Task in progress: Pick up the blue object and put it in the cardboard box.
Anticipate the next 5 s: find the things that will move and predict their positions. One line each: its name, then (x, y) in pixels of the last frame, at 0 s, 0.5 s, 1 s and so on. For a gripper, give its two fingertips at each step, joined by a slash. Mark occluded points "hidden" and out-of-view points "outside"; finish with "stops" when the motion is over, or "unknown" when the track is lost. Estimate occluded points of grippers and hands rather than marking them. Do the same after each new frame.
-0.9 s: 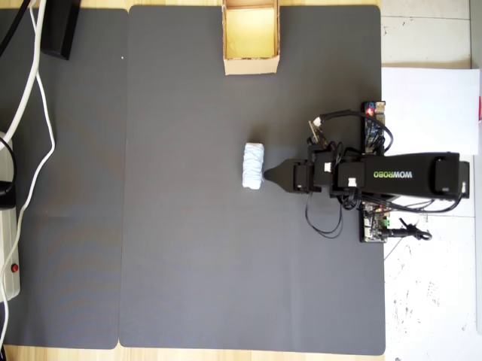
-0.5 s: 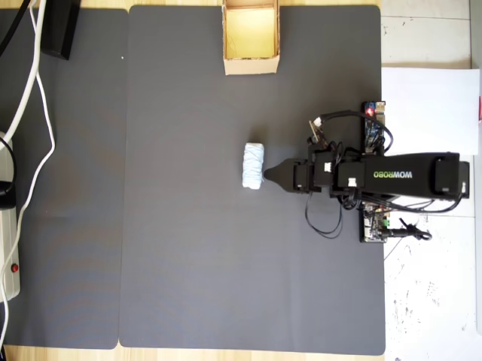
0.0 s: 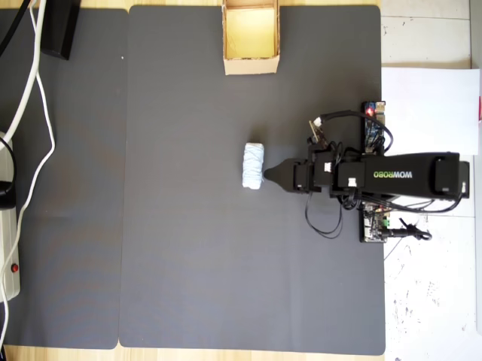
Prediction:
light blue spool of twine: (253, 165) (253, 165) (253, 165) (253, 165) (255, 165) (257, 165) (255, 165) (255, 163) (263, 153) (261, 125) (256, 83)
black robot gripper: (264, 175)/(267, 175) (264, 175)/(267, 175) (258, 164)/(262, 165) (254, 160)/(261, 161) (250, 162)/(264, 163) (246, 164)/(268, 165) (242, 165)/(266, 166) (242, 164)/(260, 165) (252, 152)/(265, 155) (251, 121)/(262, 129) (251, 74)/(259, 92)

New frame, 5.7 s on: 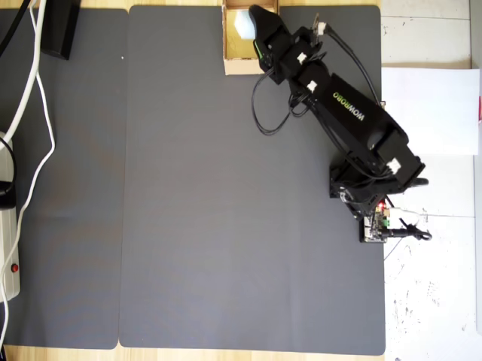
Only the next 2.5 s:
black robot gripper: (251, 8)/(255, 41) (246, 11)/(250, 44) (237, 128)/(247, 142) (251, 169)/(260, 175) (262, 172)/(265, 173) (264, 170)/(267, 171)

